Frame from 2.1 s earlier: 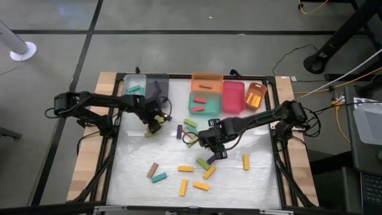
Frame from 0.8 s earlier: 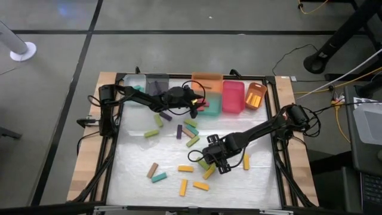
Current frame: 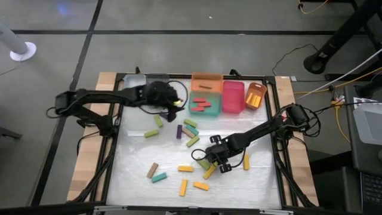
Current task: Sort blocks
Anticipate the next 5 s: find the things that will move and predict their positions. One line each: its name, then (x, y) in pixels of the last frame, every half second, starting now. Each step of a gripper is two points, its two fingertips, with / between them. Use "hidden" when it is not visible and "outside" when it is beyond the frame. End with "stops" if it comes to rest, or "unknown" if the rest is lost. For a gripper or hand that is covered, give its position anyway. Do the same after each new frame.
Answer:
robot's left gripper: (181, 102)/(183, 109) (155, 121)/(158, 127) (151, 131)/(154, 135) (156, 133)/(158, 137) (156, 130)/(158, 135) (163, 116)/(164, 121) (166, 114)/(167, 120) (168, 114)/(168, 120) (174, 116)/(174, 116) (174, 115)/(174, 119) (173, 112)/(174, 118)
robot's right gripper: (215, 159)/(213, 155) (201, 150)/(200, 147) (175, 109)/(175, 106) (163, 86)/(164, 83) (160, 88)/(160, 85) (177, 85)/(178, 82) (199, 91)/(200, 88) (202, 108)/(202, 105) (210, 134)/(209, 130) (216, 138)/(215, 134) (218, 139)/(217, 135)

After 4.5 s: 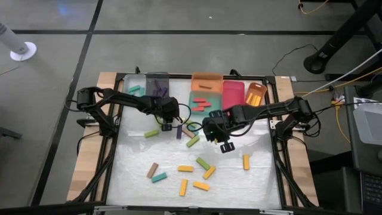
robot's left gripper: (174, 115)/(174, 119) (173, 112)/(174, 118) (170, 114)/(171, 119) (169, 116)/(170, 121) (169, 118)/(170, 120) (176, 111)/(177, 114) (163, 91)/(165, 95) (157, 89)/(159, 94) (157, 87)/(160, 92) (163, 97)/(166, 101) (166, 94)/(169, 98)
robot's right gripper: (216, 138)/(215, 134) (218, 139)/(217, 135) (226, 145)/(227, 141) (230, 153)/(231, 150) (230, 154)/(231, 150) (230, 154)/(230, 150) (229, 156)/(230, 153) (229, 158)/(231, 152) (245, 150)/(250, 146) (254, 165)/(259, 162) (252, 156)/(258, 154)

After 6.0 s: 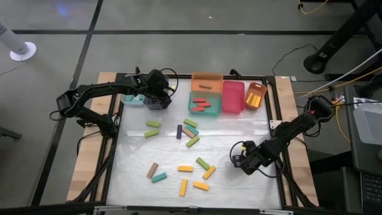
yellow block: hidden hidden (244, 125) (254, 107) hidden hidden hidden hidden hidden hidden hidden
robot's left gripper: (166, 94)/(169, 98) (166, 94)/(169, 98) (168, 98)/(171, 101) (173, 107)/(175, 111) (176, 112)/(178, 115) (177, 118)/(178, 122) (175, 122)/(178, 126) (175, 124)/(178, 127) (174, 121)/(178, 124) (175, 129)/(178, 132) (176, 133)/(180, 135)
robot's right gripper: (241, 164)/(247, 164) (240, 161)/(243, 161) (233, 136)/(236, 137) (255, 106)/(257, 107) (264, 96)/(267, 97) (259, 94)/(263, 96) (257, 97)/(261, 99) (256, 98)/(260, 100) (255, 99)/(260, 100) (253, 99)/(261, 102) (249, 103)/(258, 106)

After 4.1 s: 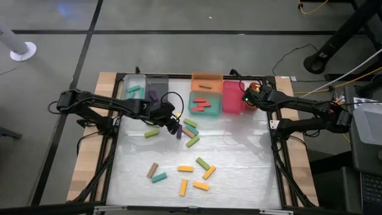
small orange container: (255, 96) (255, 97) (255, 98) (255, 102) (255, 106) (255, 108) (255, 108) (255, 107) stops
robot's left gripper: (174, 122)/(178, 125) (174, 130)/(178, 132) (178, 134)/(182, 135) (180, 134)/(185, 135) (169, 137)/(174, 138) (167, 138)/(172, 139) (168, 138)/(173, 139) (168, 138)/(173, 139) (168, 138)/(173, 139) (169, 139)/(174, 138) (166, 138)/(171, 136)
robot's right gripper: (255, 99)/(260, 100) (252, 99)/(261, 103) (248, 105)/(257, 108) (243, 110)/(252, 111) (242, 112)/(250, 112) (249, 102)/(258, 101) (260, 102)/(269, 100) (256, 100)/(266, 99) (254, 87)/(263, 86) (251, 87)/(260, 86) (239, 85)/(245, 83)

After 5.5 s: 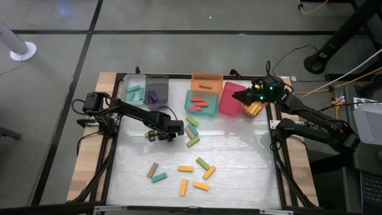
robot's left gripper: (169, 138)/(172, 137) (177, 121)/(180, 121) (155, 85)/(159, 86) (151, 82)/(156, 84) (163, 89)/(166, 92) (168, 96)/(170, 99) (172, 95)/(174, 98) (158, 117)/(160, 120) (150, 130)/(151, 134) (150, 131)/(151, 134) (158, 134)/(159, 137)
robot's right gripper: (232, 95)/(234, 93) (225, 106)/(225, 101) (212, 119)/(213, 113) (209, 119)/(212, 114) (211, 93)/(217, 90) (219, 82)/(224, 78) (224, 92)/(229, 86) (214, 111)/(217, 104) (209, 134)/(212, 127) (201, 129)/(206, 122) (198, 125)/(203, 117)

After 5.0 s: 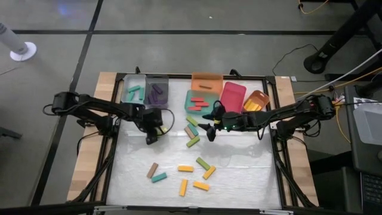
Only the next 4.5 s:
green block: hidden (180, 132) (179, 136) (179, 136) (180, 136) (180, 136) (184, 132) (188, 129) hidden hidden
robot's left gripper: (158, 134)/(159, 137) (180, 133)/(179, 135) (179, 137)/(178, 139) (179, 138)/(178, 139) (180, 137)/(179, 138) (181, 136)/(179, 138) (181, 137)/(179, 138) (183, 127)/(181, 130) (179, 120)/(178, 123) (173, 126)/(171, 130)
robot's right gripper: (198, 125)/(203, 117) (195, 132)/(195, 121) (186, 137)/(184, 125) (185, 139)/(181, 128) (183, 140)/(180, 129) (182, 140)/(179, 129) (181, 137)/(181, 134) (187, 135)/(186, 132) (221, 103)/(221, 101) (229, 97)/(231, 94)

